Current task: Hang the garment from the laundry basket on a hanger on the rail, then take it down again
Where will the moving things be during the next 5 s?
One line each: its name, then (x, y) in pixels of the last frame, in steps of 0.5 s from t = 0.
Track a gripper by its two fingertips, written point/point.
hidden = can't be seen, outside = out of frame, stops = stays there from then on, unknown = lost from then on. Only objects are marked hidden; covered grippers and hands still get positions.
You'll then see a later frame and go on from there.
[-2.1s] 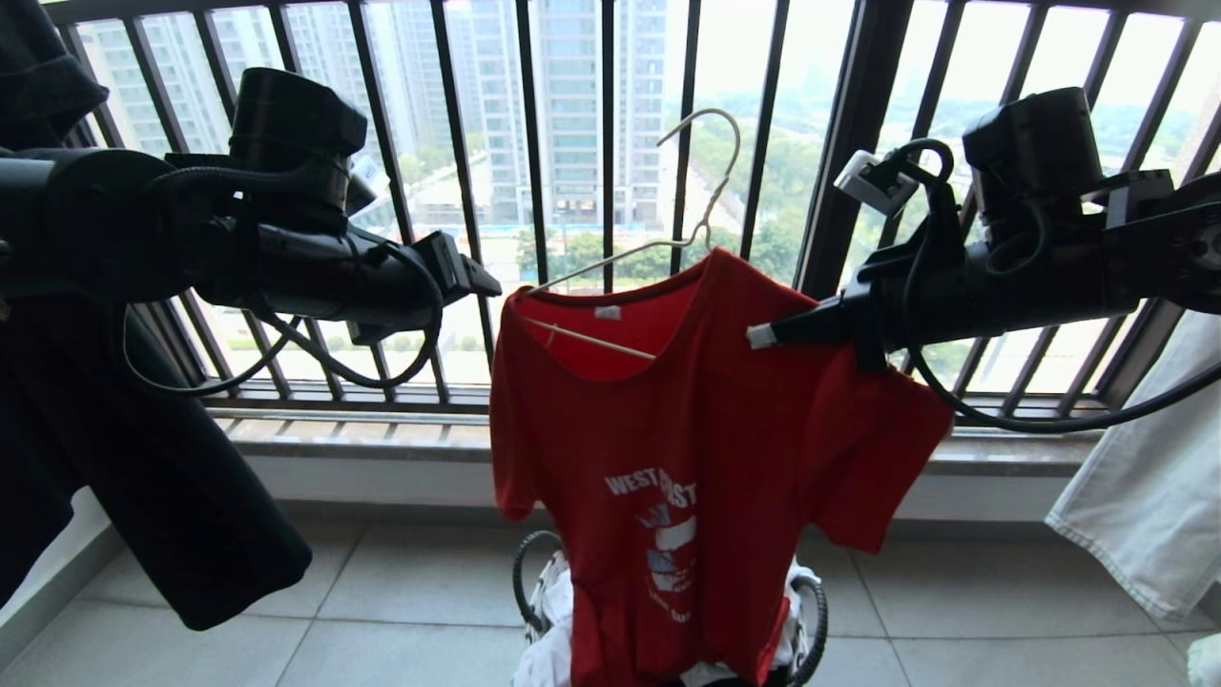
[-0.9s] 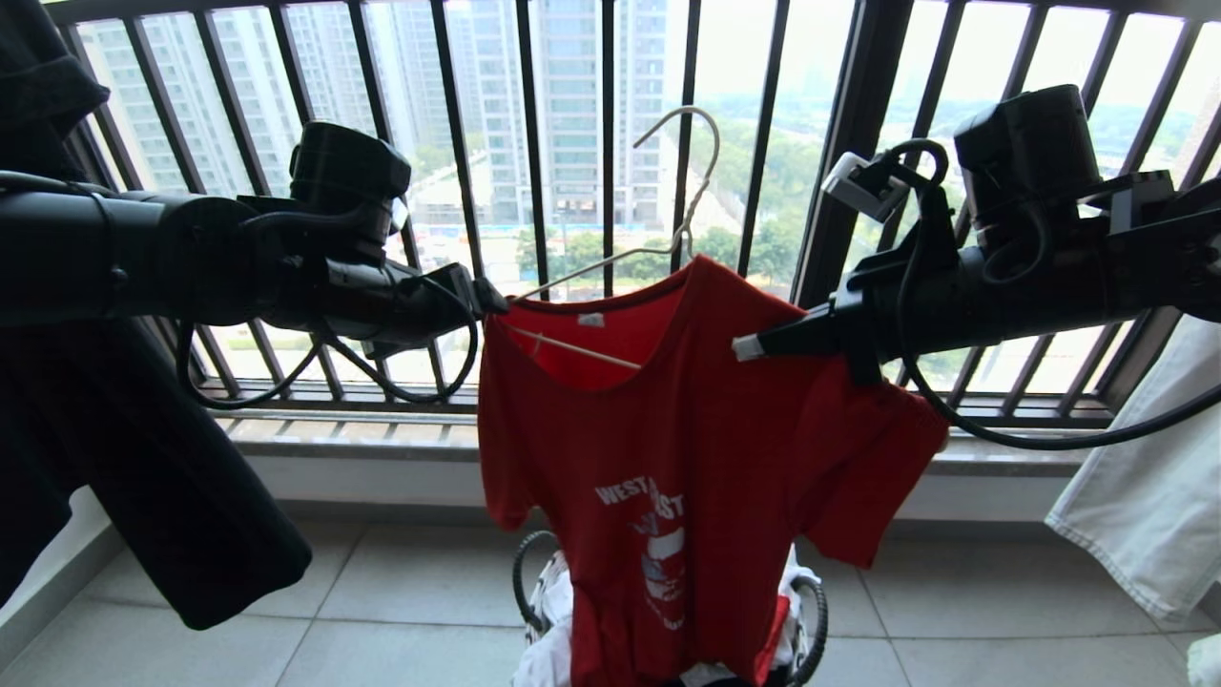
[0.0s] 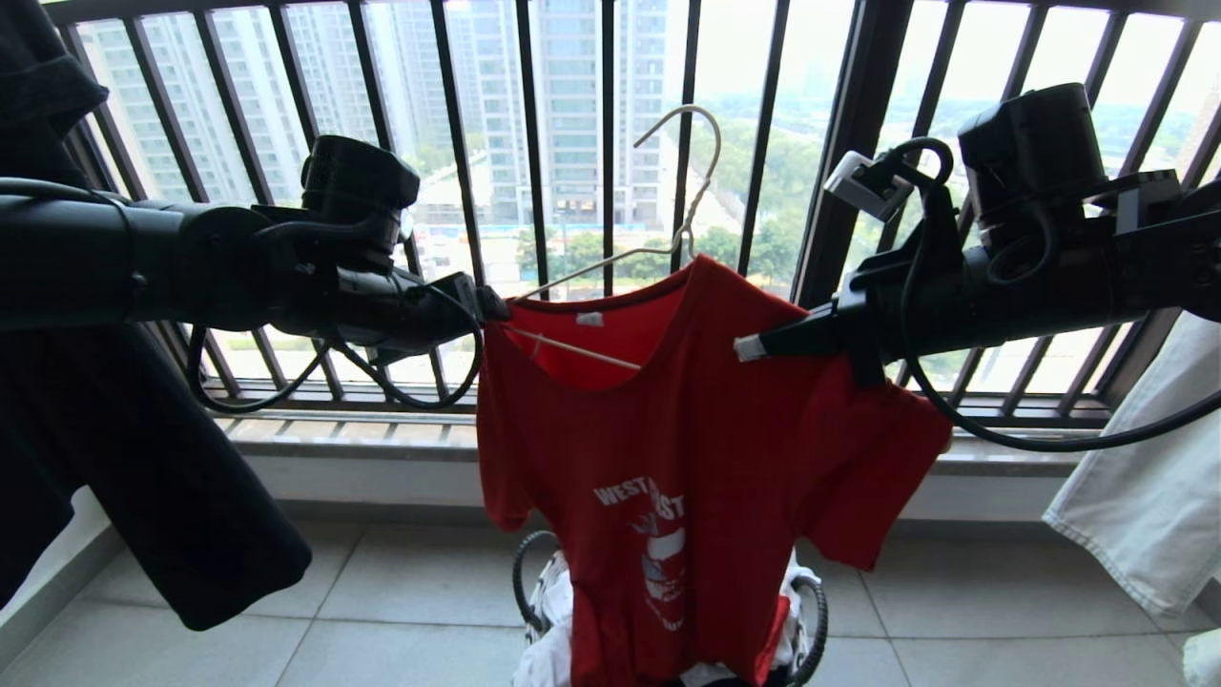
red T-shirt: (687, 464) (687, 466) (682, 469) (678, 472) (676, 475) (677, 480) (678, 486) (681, 489) (691, 482) (741, 481) (753, 478)
thin cream hanger: (679, 284) (679, 284) (673, 290) (667, 294) (666, 296) (668, 304) (669, 312) (670, 317) (681, 307) (692, 299) (699, 295)
robot's left gripper: (428, 344)/(510, 311) (430, 348)/(511, 316) (442, 340)/(495, 319) (466, 329)/(469, 328) (465, 329)/(468, 327) (495, 345)/(498, 344) (496, 344)/(499, 343) (472, 353)/(522, 335) (455, 353)/(529, 328) (441, 363)/(527, 336) (447, 376)/(535, 350)
robot's right gripper: (740, 349)/(741, 346) (740, 348)/(742, 346) (740, 348)/(742, 346) (739, 353)/(740, 351) (732, 360)/(733, 357) (710, 379)/(712, 376) (709, 380)/(711, 377) (709, 380)/(711, 377) (719, 367)/(721, 364) (728, 354)/(730, 352) (732, 351)/(734, 349)

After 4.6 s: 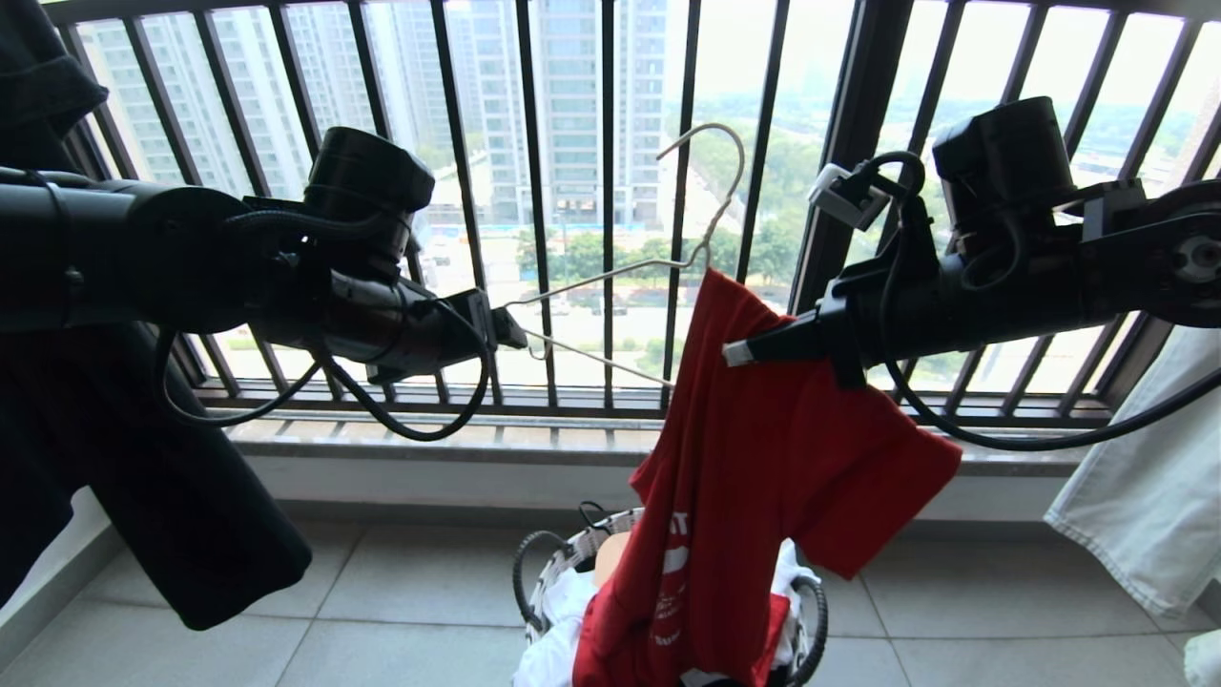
thin cream hanger: (694, 298) (700, 294) (703, 287) (706, 279) (695, 264) stops
robot's left gripper: (441, 364)/(528, 337) (451, 379)/(539, 353) (471, 446)/(542, 411) (502, 444)/(541, 423) (549, 452)/(552, 451) (561, 464)/(592, 440) (589, 468)/(636, 434) (600, 473)/(655, 439) (575, 504)/(641, 483) (554, 512)/(628, 505) (532, 512)/(603, 510)
robot's right gripper: (729, 354)/(731, 351) (734, 350)/(736, 347) (742, 342)/(743, 340) (745, 339)/(746, 337) (742, 325)/(742, 323) (732, 343)/(732, 341) (734, 348)/(734, 345) (738, 347)/(737, 345) stops

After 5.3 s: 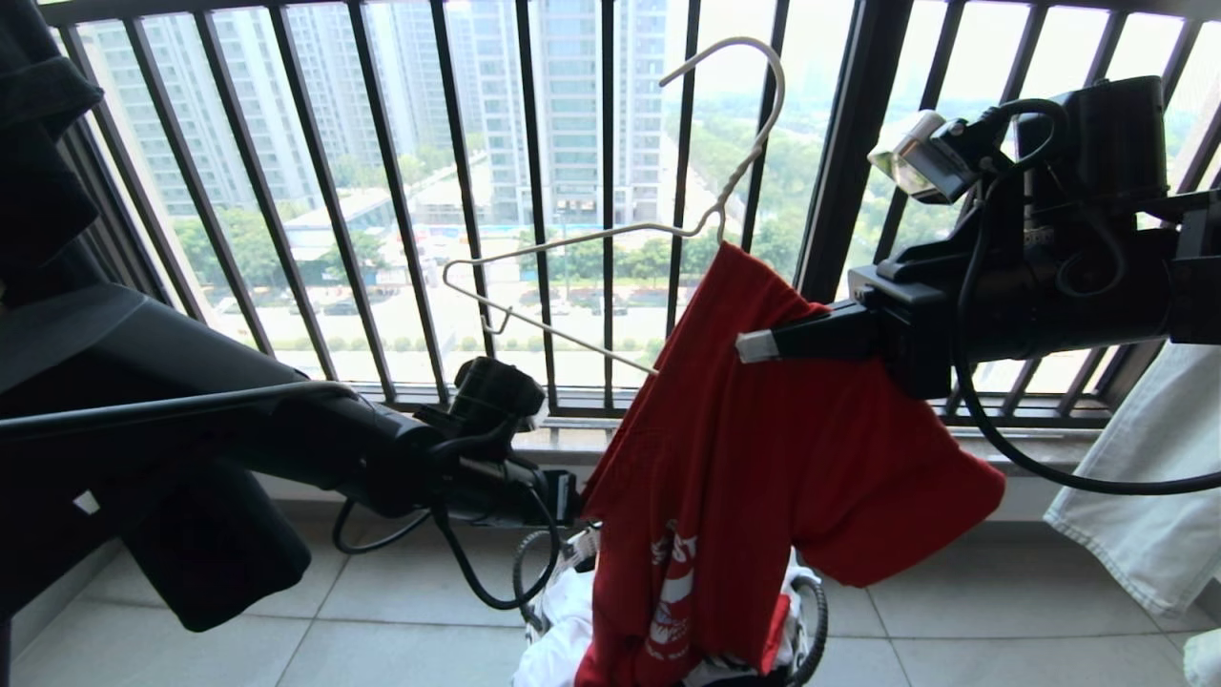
red T-shirt: (759, 471) (736, 471) (702, 464) (671, 458) (653, 455) (639, 448) (643, 447) (645, 446) (638, 442) (636, 436) (638, 430)
thin cream hanger: (693, 273) (690, 279) (681, 279) (672, 281) (668, 287) (664, 293) (662, 293) (656, 299) (651, 307) (649, 302) (651, 286)
robot's left gripper: (543, 509)/(588, 509) (529, 486)/(532, 485) (448, 418)/(451, 418) (421, 366)/(424, 366) (392, 311)/(395, 310) (381, 268)/(384, 267) (428, 226)/(431, 225) (468, 200)/(471, 199) (541, 214)/(545, 213) (617, 210)/(622, 209) (657, 198)/(662, 196)
robot's right gripper: (744, 342)/(744, 339) (748, 338)/(747, 335) (739, 337)/(739, 334) (725, 344)/(725, 341) (723, 349)/(723, 347) (717, 357)/(717, 355) (712, 357)/(713, 354) (703, 363)/(704, 360) (690, 377)/(691, 374) (687, 367)/(688, 364) (681, 340)/(682, 339)

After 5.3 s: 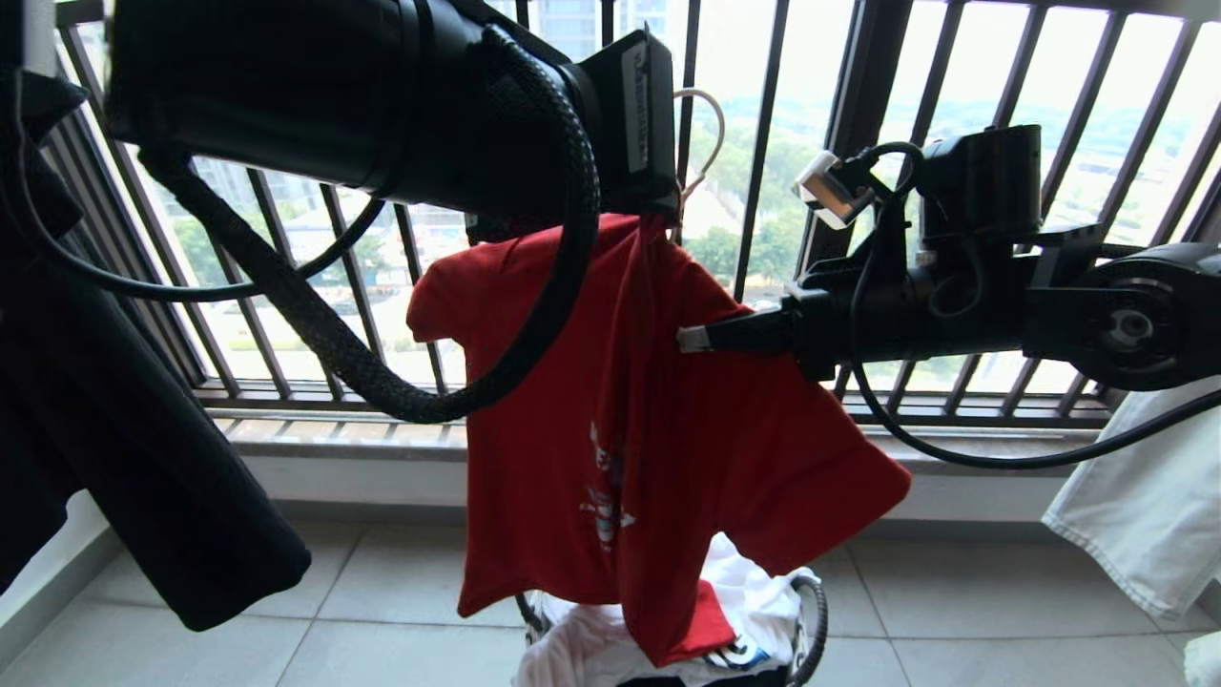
red T-shirt: (639, 426) (641, 431) (643, 431) (686, 426) (729, 421) (776, 416) (886, 411) (955, 414) (979, 425) (1002, 435) (1009, 431)
thin cream hanger: (653, 275) (655, 274) (658, 267) (696, 261) (734, 255) (778, 249) (918, 230) (1007, 221) (1039, 225) (1070, 229) (1099, 221)
robot's left gripper: (679, 191)/(684, 189) (699, 200)/(705, 199) (635, 232)/(719, 218) (554, 305)/(713, 297) (423, 339)/(506, 331) (253, 243)/(258, 241) (256, 269)/(261, 269) (205, 242)/(209, 241) (243, 246)/(246, 245) stops
robot's right gripper: (681, 340)/(682, 338) (681, 340)/(682, 339) (686, 333)/(687, 332) (696, 318)/(697, 316) (722, 310)/(724, 309) (794, 299)/(797, 299) (926, 286)/(930, 286) (1017, 287)/(1021, 288) (1040, 294)/(1044, 295) (1066, 310)/(1070, 310) (1095, 312)/(1099, 312)

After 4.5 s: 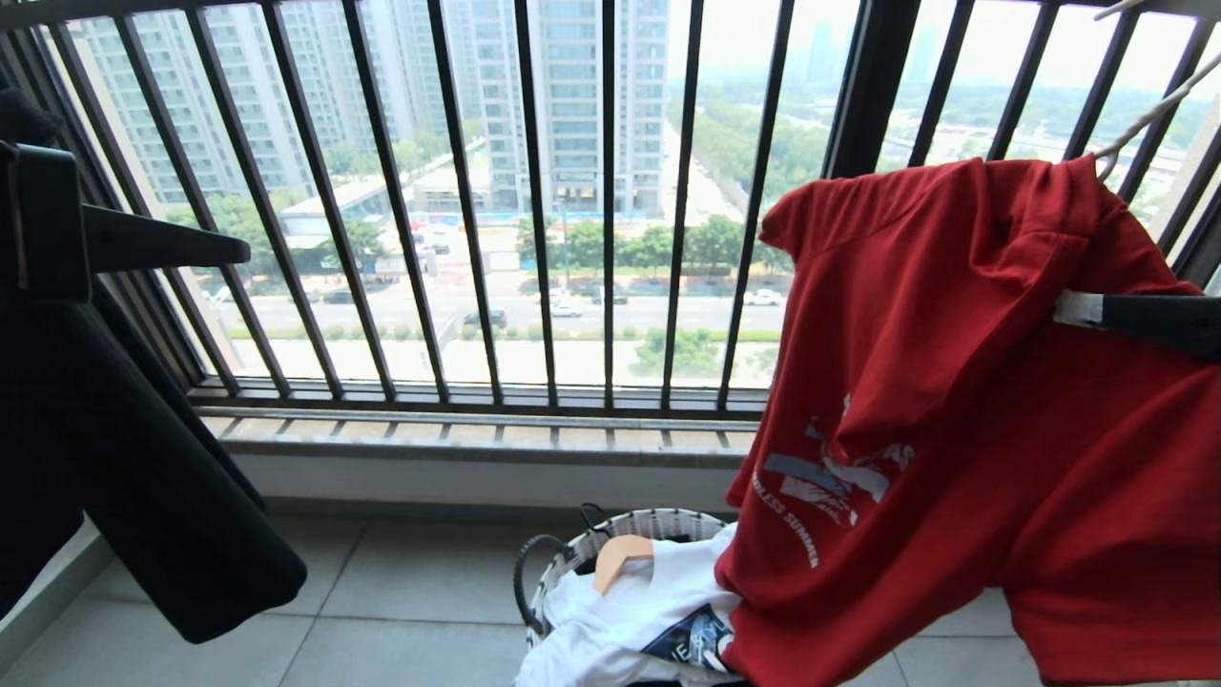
red T-shirt: (1002, 435) (1009, 431) (1013, 446) (1017, 471) (1021, 496) (1021, 500) (1026, 492) (974, 451) (928, 435) (899, 417) (872, 386)
thin cream hanger: (1068, 229) (1097, 222) (1106, 248) (1106, 291) (1106, 334) (1114, 343) (1129, 334) (1023, 259) (963, 228) (926, 206) (883, 181)
robot's left gripper: (247, 248)/(251, 247) (246, 247)/(250, 246) (246, 247)/(250, 247) (241, 245)/(244, 244) (235, 249)/(238, 249) (231, 228)/(235, 228) (228, 228)/(232, 228) (234, 230)/(237, 230) (205, 213)/(208, 213) (195, 210)/(198, 209) (189, 207)/(193, 206)
robot's right gripper: (1065, 309)/(1068, 309) (1093, 313)/(1096, 313) (1105, 325)/(1109, 325) (1097, 366)/(1100, 365) (1098, 424)/(1101, 423) (1109, 437)/(1113, 435) (1126, 429)/(1129, 428) (1031, 360)/(1033, 358) (964, 337)/(966, 336) (924, 297)/(928, 297) (880, 264)/(884, 263)

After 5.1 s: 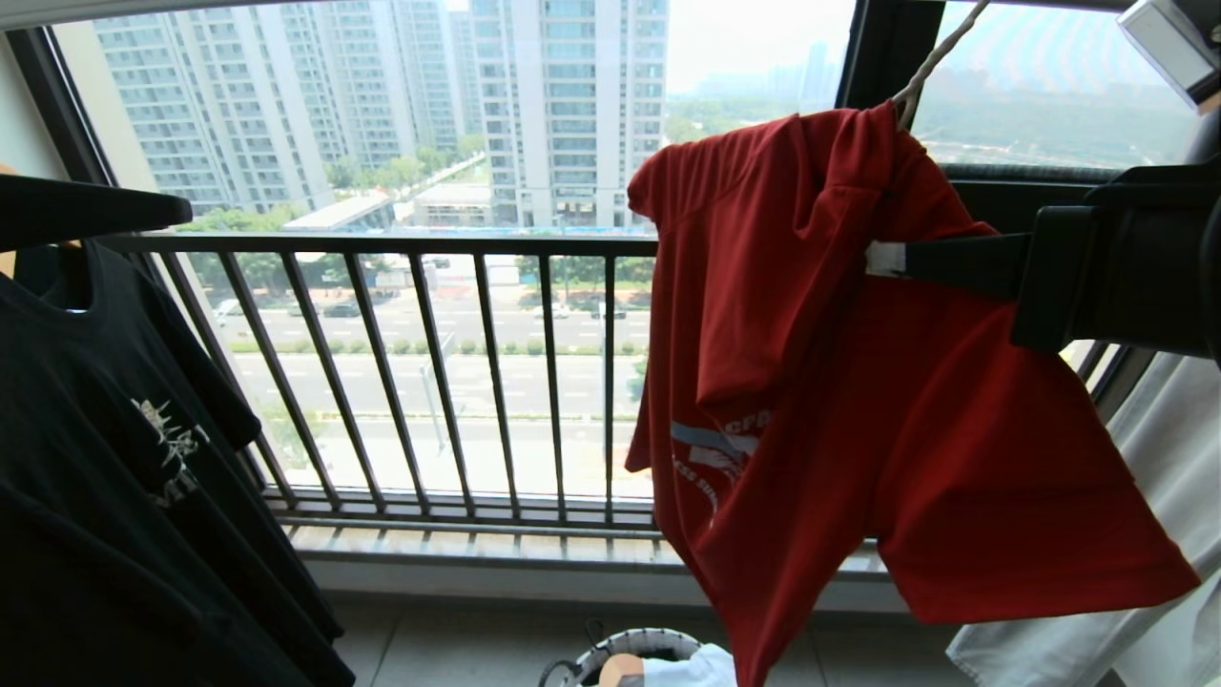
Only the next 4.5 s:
red T-shirt: (868, 382) (850, 382) (833, 382) (815, 382) (800, 390) (791, 393) (798, 405) (801, 414) (814, 413) (866, 415)
thin cream hanger: (878, 177) (855, 179) (832, 181) (810, 184) (799, 197) (788, 195) (783, 195) (794, 190) (814, 189) (860, 195)
robot's right gripper: (874, 262)/(879, 262) (833, 266)/(839, 264) (812, 244)/(818, 243) (814, 258)/(819, 257) (805, 281)/(810, 279) (797, 306)/(848, 290) (844, 392)/(919, 360) (869, 436)/(953, 402) (887, 461)/(975, 426) (962, 491)/(1056, 453)

